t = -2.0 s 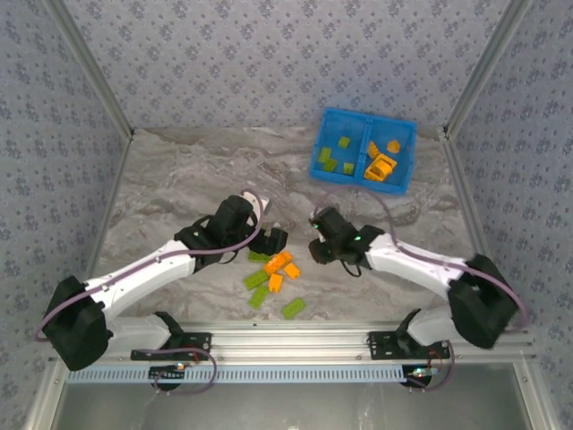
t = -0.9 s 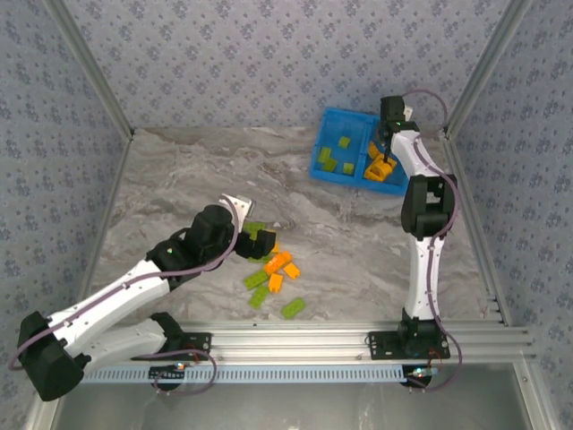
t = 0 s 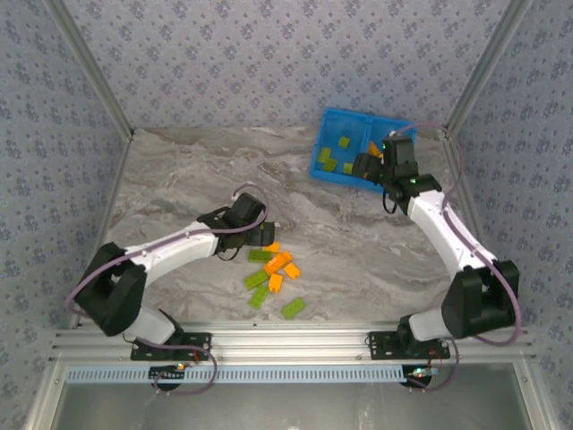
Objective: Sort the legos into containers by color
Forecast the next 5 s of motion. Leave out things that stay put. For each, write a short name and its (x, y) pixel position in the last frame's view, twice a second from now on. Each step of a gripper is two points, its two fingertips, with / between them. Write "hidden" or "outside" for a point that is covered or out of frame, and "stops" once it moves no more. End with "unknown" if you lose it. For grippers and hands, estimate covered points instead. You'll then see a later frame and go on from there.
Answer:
robot's left gripper: (235, 230)/(266, 232) (242, 237)/(268, 237) (246, 234)/(264, 233) (263, 197)/(282, 197) (327, 153)/(345, 158) (339, 142)/(354, 149) (338, 141)/(362, 151) (312, 109)/(343, 126) (243, 192)/(273, 209) (216, 211)/(250, 224) (221, 210)/(253, 223)
robot's right gripper: (362, 163)/(392, 171) (335, 206)/(366, 209) (333, 210)/(366, 212) (345, 202)/(379, 208) (367, 210)/(400, 221) (373, 218)/(407, 229) (371, 220)/(405, 230) (322, 231)/(354, 227) (288, 272)/(306, 259) (287, 278)/(297, 268) (306, 237)/(317, 232)

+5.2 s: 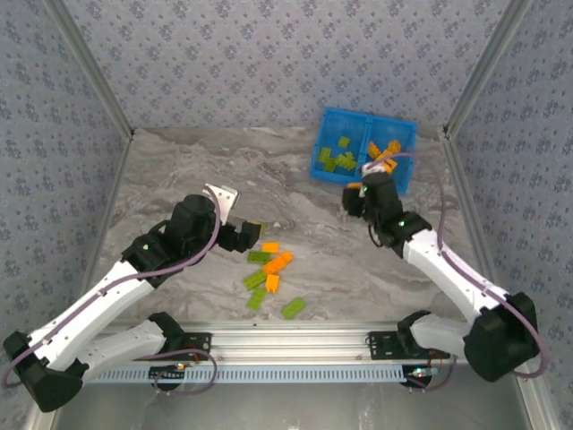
orange lego brick: (355, 186) hidden hidden hidden (386, 147) (386, 147) (386, 147) (386, 147) hidden hidden hidden
orange lego brick: (272, 283) (272, 283) (272, 283) (272, 283) (272, 283) (280, 274) (320, 219) (361, 164) (366, 165) (368, 170) (370, 173)
robot's left gripper: (224, 210)/(256, 224) (219, 218)/(250, 231) (210, 227)/(243, 237) (234, 250)/(263, 249) (259, 280)/(279, 282) (268, 283)/(280, 285) (274, 274)/(283, 276) (349, 170)/(358, 174) (372, 140)/(379, 145) (377, 142)/(389, 152) (371, 132)/(391, 145)
robot's right gripper: (347, 192)/(360, 193) (381, 134)/(391, 138) (381, 140)/(395, 145) (375, 158)/(398, 168) (372, 183)/(401, 195) (373, 185)/(401, 198) (377, 185)/(406, 199) (405, 196)/(436, 215) (416, 211)/(448, 231) (414, 211)/(445, 231) (408, 211)/(439, 229)

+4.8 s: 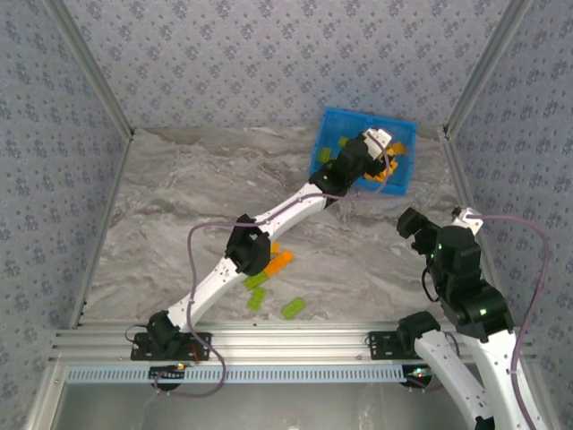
long green lego brick: (293, 308) (293, 308) (293, 308) (293, 308) hidden hidden hidden hidden hidden hidden (338, 146)
robot's left gripper: (373, 137)/(389, 149) (329, 114)/(357, 127) (229, 198)/(260, 209) (211, 226)/(243, 234) (212, 226)/(244, 234) (212, 226)/(244, 234) (215, 222)/(247, 230) (216, 231)/(247, 238) (218, 238)/(250, 243) (231, 228)/(262, 228) (244, 222)/(268, 223)
robot's right gripper: (411, 211)/(443, 230) (367, 216)/(401, 222) (286, 273)/(311, 253) (285, 326)/(299, 295) (290, 319)/(302, 294) (295, 304)/(306, 288) (312, 196)/(331, 192) (330, 142)/(348, 142) (330, 136)/(354, 135) (310, 175)/(346, 169) (323, 209)/(358, 205)

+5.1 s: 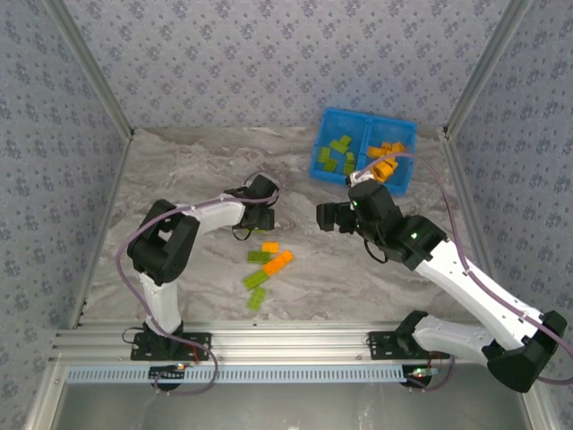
long green lego brick: (255, 228) hidden hidden hidden (338, 167) stops
small square orange lego brick: (286, 256) (286, 256) (286, 256) (286, 256) (286, 256) (286, 256) hidden hidden (286, 273) (314, 259) (327, 252)
robot's left gripper: (245, 222)/(266, 222) (244, 226)/(260, 225) (270, 188)/(286, 188) (329, 141)/(344, 145) (331, 135)/(356, 143) (274, 145)/(305, 159) (220, 207)/(252, 217) (210, 208)/(244, 216) (205, 211)/(238, 218) (210, 212)/(243, 219) (225, 212)/(257, 222)
robot's right gripper: (324, 209)/(359, 205) (324, 208)/(359, 205) (325, 207)/(360, 205) (338, 205)/(375, 205) (349, 216)/(386, 216) (305, 261)/(336, 246) (285, 273)/(305, 257) (269, 273)/(286, 253) (272, 271)/(280, 259) (281, 259)/(288, 251) (362, 167)/(374, 168)

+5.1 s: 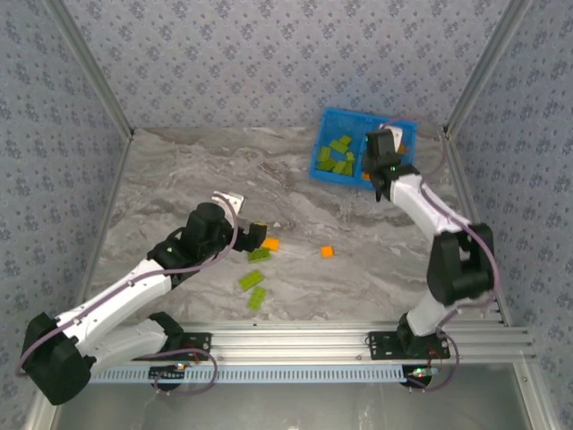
robot's left gripper: (232, 214)/(262, 225) (237, 220)/(265, 234) (236, 223)/(264, 237) (243, 223)/(270, 238) (244, 222)/(271, 237) (248, 218)/(275, 233) (249, 220)/(276, 236) (235, 227)/(265, 238) (235, 242)/(266, 246) (242, 255)/(271, 257) (250, 254)/(267, 255)
robot's right gripper: (374, 157)/(385, 160) (379, 134)/(395, 138) (365, 167)/(388, 172) (319, 236)/(342, 230) (320, 254)/(332, 251) (331, 226)/(342, 224) (378, 153)/(388, 156) (377, 149)/(393, 155) (354, 155)/(381, 162) (333, 179)/(362, 182) (332, 183)/(361, 186)

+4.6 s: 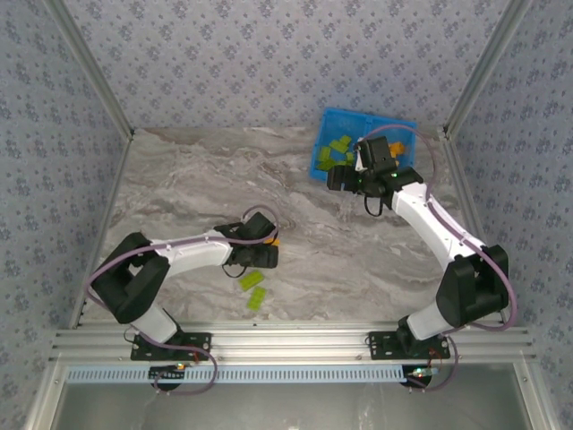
orange lego brick: (271, 241) (271, 241) (271, 241) (271, 241) (271, 241) (271, 241) hidden hidden hidden hidden (384, 160)
robot's left gripper: (244, 257)/(270, 258) (250, 251)/(266, 252) (292, 180)/(309, 184) (335, 142)/(351, 149) (327, 143)/(352, 155) (256, 152)/(288, 161) (200, 227)/(232, 225) (203, 233)/(234, 228) (267, 227)/(291, 241) (273, 229)/(296, 247) (249, 236)/(277, 250)
robot's right gripper: (333, 179)/(362, 182) (333, 184)/(362, 186) (353, 188)/(385, 194) (370, 200)/(404, 209) (369, 203)/(402, 212) (296, 247)/(323, 230) (270, 248)/(286, 231) (283, 243)/(289, 238) (362, 179)/(370, 181) (383, 145)/(391, 148) (379, 147)/(393, 154)

